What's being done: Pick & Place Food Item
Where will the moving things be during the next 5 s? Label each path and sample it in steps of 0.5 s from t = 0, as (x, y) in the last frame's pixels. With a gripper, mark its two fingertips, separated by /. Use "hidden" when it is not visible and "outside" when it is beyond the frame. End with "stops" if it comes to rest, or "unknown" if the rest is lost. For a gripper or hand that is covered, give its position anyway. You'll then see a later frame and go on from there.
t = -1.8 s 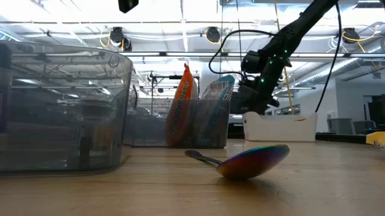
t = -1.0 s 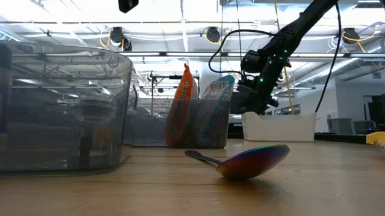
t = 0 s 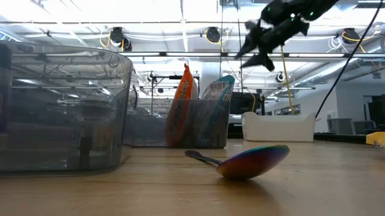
robot's right gripper: (235, 59)/(240, 67) (247, 59)/(251, 67) (280, 104)/(283, 105) (289, 121)/(290, 119) (291, 127)/(291, 125) (289, 125)/(289, 125) (280, 118)/(280, 117) (285, 118)/(285, 115) (286, 121)/(285, 118) (291, 127)/(289, 122) (293, 127)/(292, 126)

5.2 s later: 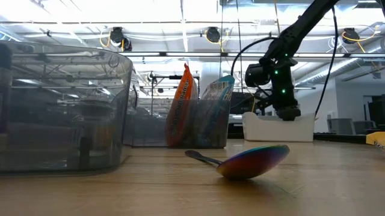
white plastic bin: (279, 127) (279, 127) (276, 127) (256, 127) (247, 127) (249, 127) (254, 127) (258, 127) stops
robot's left gripper: outside outside outside outside outside outside outside outside outside outside (70, 37)/(70, 28)
robot's right gripper: (291, 126)/(291, 126) (290, 125)/(290, 125) (281, 120)/(281, 120) (264, 118)/(264, 118) (254, 126)/(254, 126) (247, 124)/(248, 125) (261, 119)/(266, 120) (274, 113)/(278, 112) (245, 73)/(250, 78) (221, 4)/(221, 15) (204, 11)/(206, 24)

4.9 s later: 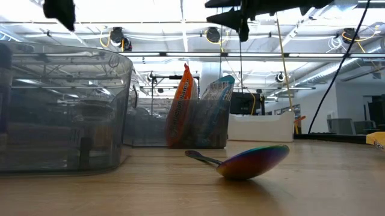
yellow and pink ramen packet: hidden hidden hidden hidden hidden hidden hidden (96, 102) (117, 67) (137, 49) (150, 44)
robot's left gripper: (76, 30)/(77, 21) (64, 78)/(64, 68) (67, 101)/(72, 95) (68, 123)/(75, 118) (61, 134)/(67, 130) (63, 134)/(63, 133) (75, 126)/(75, 125) (104, 83)/(104, 83) (121, 43)/(121, 43) (146, 20)/(146, 20) (164, 20)/(164, 20)
robot's right gripper: (207, 7)/(208, 19) (200, 7)/(202, 20) (200, 5)/(202, 19) (201, 9)/(203, 22) (202, 15)/(204, 28) (202, 18)/(205, 31) (202, 18)/(205, 31) (201, 12)/(203, 25) (200, 14)/(204, 24) (179, 9)/(184, 17) (175, 15)/(181, 23)

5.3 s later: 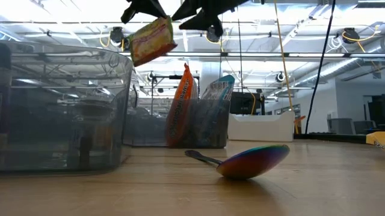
yellow and pink ramen packet: (152, 41) (162, 38) (161, 37) (158, 36) (171, 27) (179, 20) (182, 13) (178, 6) (178, 4) (178, 5) (179, 8)
robot's left gripper: (167, 18)/(167, 18) (169, 13)/(169, 13) (171, 10)/(171, 10) (170, 11)/(173, 6) (169, 15)/(173, 2) outside outside outside outside outside outside
robot's right gripper: (175, 20)/(182, 28) (179, 25)/(184, 30) (182, 29)/(182, 29) (178, 25)/(178, 25) (191, 7)/(191, 7) outside outside outside stops

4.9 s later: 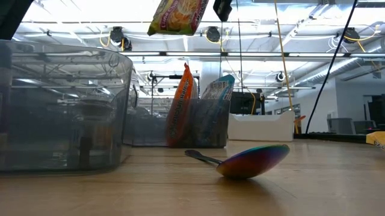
yellow and pink ramen packet: (179, 8) (180, 9) (181, 10) (179, 11) (169, 11) (144, 4) (144, 9) (167, 23) (181, 38) (173, 50) (165, 63)
robot's left gripper: outside outside outside outside outside outside outside outside (180, 16)/(180, 16) (164, 13)/(164, 13) (162, 42)/(162, 42)
robot's right gripper: outside outside outside outside outside (230, 16)/(233, 25) (262, 37)/(263, 45) (269, 28)/(268, 40) (272, 23)/(269, 36) stops

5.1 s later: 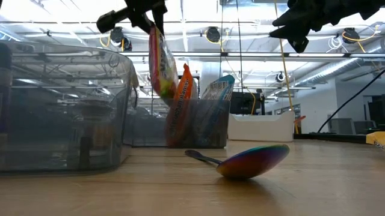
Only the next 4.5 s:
yellow and pink ramen packet: (164, 65) (161, 83) (162, 90) (163, 97) (163, 104) (161, 108) (159, 110) stops
robot's left gripper: (163, 45)/(163, 45) (165, 63)/(165, 63) (180, 64)/(180, 64) (179, 71)/(179, 71) (182, 81)/(182, 81) (182, 85)/(182, 85) (177, 87)/(189, 80) (178, 11)/outside outside outside
robot's right gripper: (272, 24)/(270, 34) (271, 26)/(269, 35) (271, 26)/(269, 35) (270, 29)/(268, 37) (269, 30)/(268, 38) (269, 30)/(268, 38) (269, 29)/(268, 38) (263, 18)/(261, 28) outside/(249, 1) outside

